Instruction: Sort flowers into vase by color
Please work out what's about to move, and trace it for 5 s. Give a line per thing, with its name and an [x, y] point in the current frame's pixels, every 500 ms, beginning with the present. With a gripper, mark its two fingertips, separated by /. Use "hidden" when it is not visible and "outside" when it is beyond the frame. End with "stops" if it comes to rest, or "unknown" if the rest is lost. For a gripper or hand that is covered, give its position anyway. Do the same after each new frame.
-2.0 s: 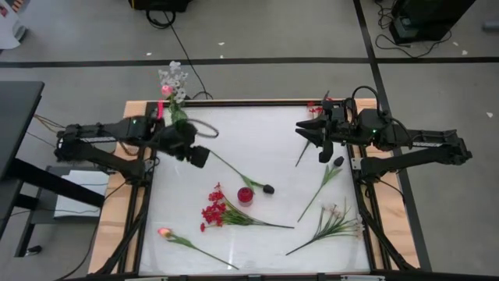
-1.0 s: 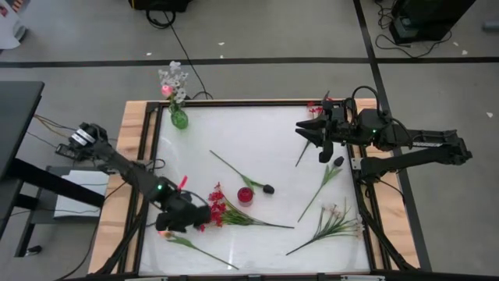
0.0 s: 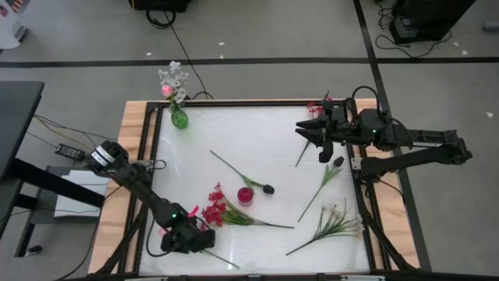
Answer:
pink tulip: [192, 247] [195, 242] [184, 229] [182, 226] [182, 224] [181, 237] [178, 215] [194, 180] [223, 156] [246, 137] [245, 140]
robot's left gripper: [190, 252]/[203, 251] [189, 245]/[202, 245] [165, 225]/[179, 227] [179, 217]/[184, 229] [180, 222]/[180, 227] [174, 238]/[174, 238] [195, 225]/[195, 226] [229, 176]/[229, 177] [247, 136]/[247, 136] [248, 140]/[249, 140] [247, 141]/[247, 141]
robot's right gripper: [296, 130]/[296, 124] [296, 130]/[296, 124] [296, 130]/[296, 124] [296, 130]/[296, 124] [296, 130]/[296, 124] [296, 130]/[296, 124] [296, 130]/[296, 124] [300, 117]/[299, 113] [296, 109]/[295, 105] [263, 132]/[264, 124] [247, 124]/[248, 117]

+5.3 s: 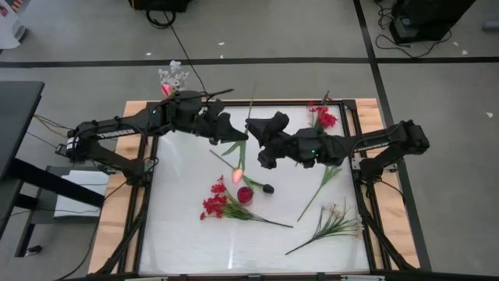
pink tulip: [245, 141] [249, 138] [253, 134] [266, 125] [262, 115] [260, 118] [257, 115] [246, 101] [228, 97] [180, 80] [194, 92]
robot's left gripper: [247, 138]/[247, 137] [247, 138]/[248, 138] [248, 127]/[248, 130] [238, 112]/[237, 122] [248, 134]/[248, 145] [253, 136]/[253, 143] [258, 137]/[258, 137] [247, 121]/[247, 122] [230, 118]/[230, 119] [191, 102]/[191, 103] [175, 113]/[175, 113]
robot's right gripper: [246, 125]/[247, 120] [247, 122]/[247, 121] [252, 119]/[252, 119] [260, 124]/[260, 123] [255, 133]/[255, 133] [255, 132]/[255, 131] [255, 134]/[255, 133] [289, 128]/[289, 122] [322, 120]/[321, 115] stops

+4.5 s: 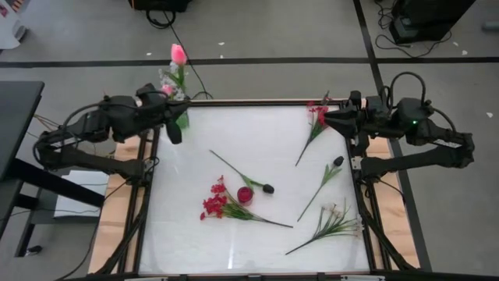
pink tulip: [180, 80] [194, 92] [207, 104] [187, 84] [144, 42] [139, 44] [133, 33] [179, 48] [183, 76] [158, 91] [146, 84]
robot's left gripper: [191, 102]/[191, 103] [175, 113]/[175, 113] [214, 135]/[214, 136] [208, 76]/[208, 77] [160, 54]/[160, 54] [156, 60]/[157, 60] [156, 47]/[156, 48] [199, 64]/[199, 65] [199, 97]/[199, 97] [171, 103]/[171, 103] [158, 93]/[159, 93]

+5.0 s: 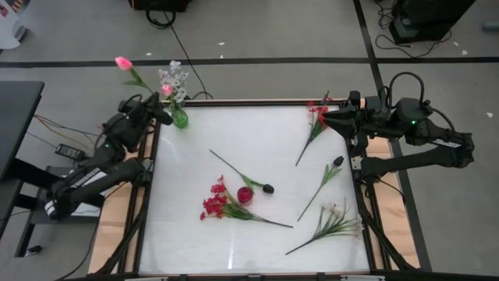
pink tulip: [146, 84] [135, 84] [143, 85] [153, 88] [158, 105] [160, 104] stops
robot's left gripper: [158, 93]/[159, 93] [151, 92]/[152, 92] [157, 91]/[158, 91] [165, 94]/[166, 94] [164, 97]/[174, 100] [161, 102]/[175, 107] [153, 110]/[169, 116] [154, 131]/[168, 136] [192, 143]/[202, 148] [219, 142]/[226, 150] [231, 151]/[237, 158]

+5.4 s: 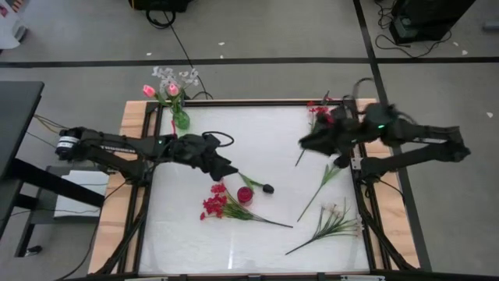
pale pink flower bunch: [329, 229] [329, 229] [329, 229] [329, 229] [329, 230] [322, 230] [305, 229] [287, 225] [277, 214] [274, 209] [271, 203]
robot's left gripper: [231, 162]/[238, 170] [234, 177]/[240, 187] [231, 194]/[234, 208] [229, 202]/[230, 217] [229, 202]/[231, 217] [229, 201]/[231, 216] [231, 204]/[230, 219] [244, 190]/[240, 208] [249, 176]/[248, 191] [260, 180]/[259, 193] [258, 188]/[258, 189]
robot's right gripper: [301, 146]/[299, 142] [283, 209]/[282, 206] [311, 230]/[311, 225] [327, 238]/[323, 224] [331, 237]/[329, 224] [333, 237]/[333, 235] [310, 248]/[310, 248] [277, 215]/[277, 216] [267, 205]/[268, 207] [263, 199]/[264, 200] [260, 195]/[261, 197]

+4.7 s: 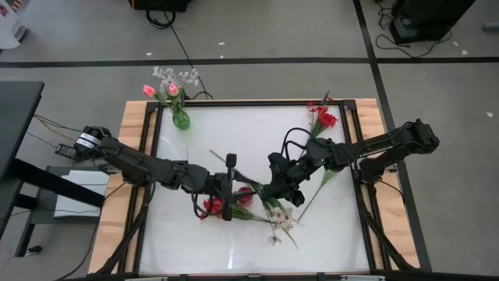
pale pink flower bunch: [273, 208] [270, 201] [262, 202] [253, 170] [249, 167] [229, 149] [199, 127] [165, 105] [147, 100] [123, 92] [114, 90]
robot's left gripper: [259, 184]/[258, 192] [257, 188]/[257, 189] [251, 193]/[251, 194] [249, 168]/[249, 169] [238, 168]/[238, 169] [219, 157]/[219, 157] [202, 140]/[202, 140] [176, 115]/[176, 115] [165, 115]/[165, 115] [138, 103]/[138, 103] [133, 101]/[133, 101]
robot's right gripper: [262, 198]/[263, 200] [259, 193]/[260, 196] [269, 198]/[266, 203] [281, 173]/[266, 168] [277, 142]/[270, 132] [296, 114]/[295, 107] [309, 113]/[309, 110] [304, 109]/[305, 104] stops

